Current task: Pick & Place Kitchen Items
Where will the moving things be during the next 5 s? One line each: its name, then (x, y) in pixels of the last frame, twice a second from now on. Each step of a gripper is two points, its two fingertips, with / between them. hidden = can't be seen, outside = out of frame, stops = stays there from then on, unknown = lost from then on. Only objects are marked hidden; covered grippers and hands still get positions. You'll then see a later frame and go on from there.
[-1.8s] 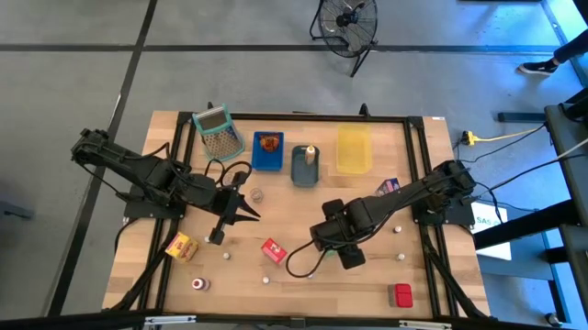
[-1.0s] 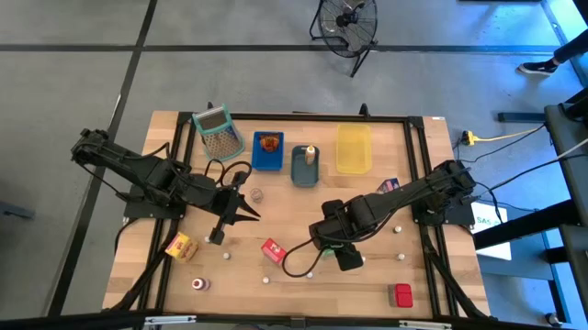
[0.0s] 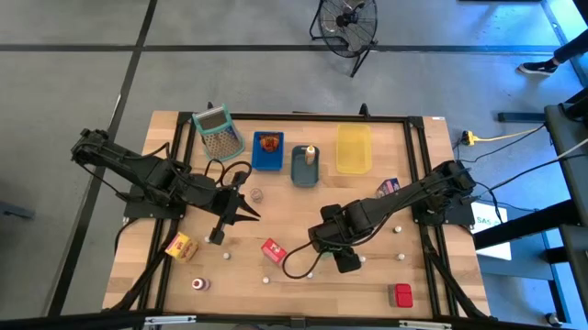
green and white carton: (328, 250) (328, 250) (328, 250) hidden hidden (352, 162) (366, 123) (366, 124) (363, 131) (359, 135) (358, 136)
robot's right gripper: (335, 253)/(330, 237) (334, 254)/(329, 239) (334, 251)/(330, 242) (346, 229)/(344, 222) (347, 212)/(345, 204) (367, 160)/(368, 152) (371, 122)/(377, 117) (364, 116)/(371, 114) (360, 124)/(367, 122) (355, 126)/(361, 125) (354, 127)/(360, 125)

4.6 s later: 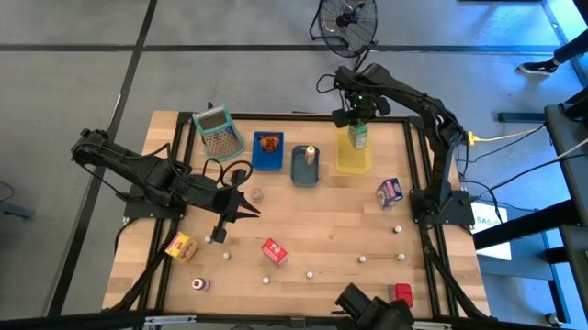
robot's right gripper: (354, 127)/(361, 125) (354, 127)/(361, 126) (356, 131)/(362, 130) (356, 127)/(363, 126) (358, 129)/(365, 128) (356, 131)/(366, 129) (355, 132)/(366, 130) (357, 130)/(368, 128) (357, 117)/(369, 114) (356, 124)/(364, 116) (356, 158)/(361, 147)

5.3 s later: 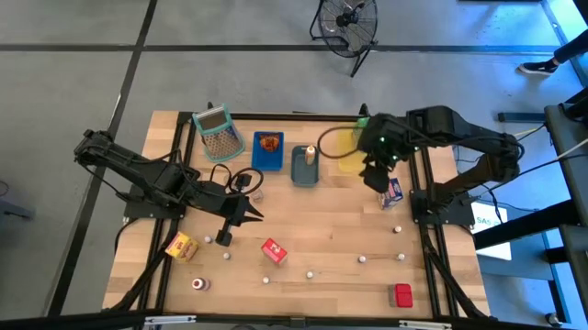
robot's left gripper: (263, 218)/(263, 220) (264, 217)/(263, 219) (260, 225)/(259, 227) (256, 228)/(255, 231) (259, 221)/(254, 235) (256, 237)/(251, 250) (242, 249)/(240, 260) (233, 258)/(235, 267) (223, 268)/(228, 275) (205, 248)/(211, 255) (185, 234)/(193, 240)
robot's right gripper: (360, 177)/(364, 165) (363, 188)/(364, 175) (359, 193)/(360, 179) (359, 193)/(360, 179) (359, 191)/(360, 177) (358, 193)/(358, 179) (359, 197)/(359, 184) (351, 198)/(351, 184) (346, 197)/(344, 183) (341, 196)/(339, 182) (337, 197)/(335, 183)

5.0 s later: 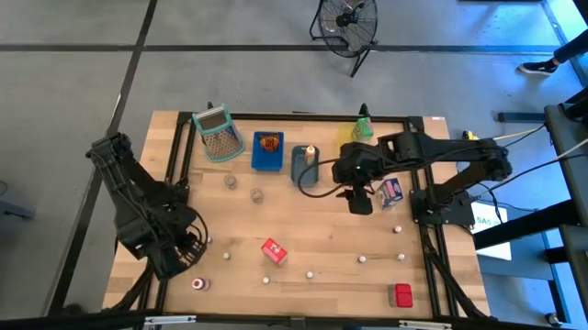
robot's left gripper: (185, 234)/(193, 240) (192, 236)/(201, 243) (192, 234)/(203, 242) (192, 244)/(206, 255) (189, 267)/(205, 275) (189, 282)/(206, 289) stops

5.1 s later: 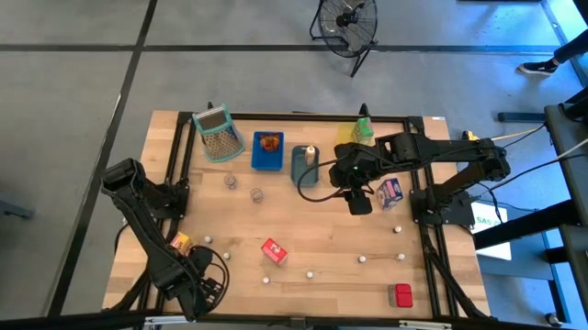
robot's left gripper: (189, 279)/(205, 288) (191, 279)/(207, 288) (194, 281)/(210, 290) (192, 282)/(208, 291) (193, 281)/(209, 290) (194, 281)/(209, 290) (196, 283)/(206, 289) (198, 284)/(204, 288) (196, 282)/(203, 286) (195, 273)/(201, 278) (215, 251)/(220, 257)
robot's right gripper: (334, 198)/(331, 183) (334, 198)/(331, 183) (334, 198)/(331, 183) (334, 198)/(331, 183) (334, 198)/(331, 183) (334, 197)/(331, 183) (334, 197)/(330, 183) (333, 197)/(330, 183) (333, 197)/(330, 183) (332, 204)/(327, 189) (340, 237)/(333, 222)

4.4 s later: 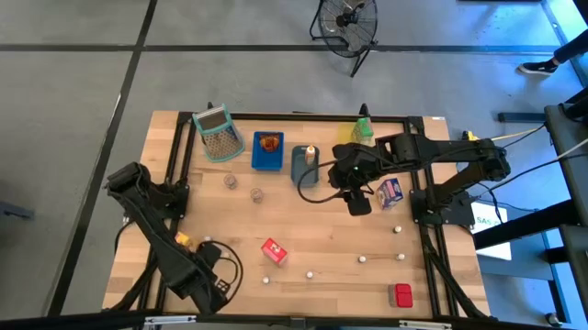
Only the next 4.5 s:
small white and red bottle: hidden hidden hidden hidden (257, 164) (273, 161) (289, 157) hidden hidden hidden
robot's left gripper: (196, 277)/(203, 281) (209, 256)/(214, 262) (231, 225)/(235, 232) (239, 185)/(241, 193) (248, 156)/(250, 162) (274, 144)/(275, 151) (286, 147)/(286, 154) (293, 146)/(294, 152) (294, 152)/(295, 158) (295, 157)/(296, 163)
robot's right gripper: (333, 199)/(329, 185) (338, 230)/(330, 215) (349, 262)/(341, 247) (338, 246)/(337, 230) stops

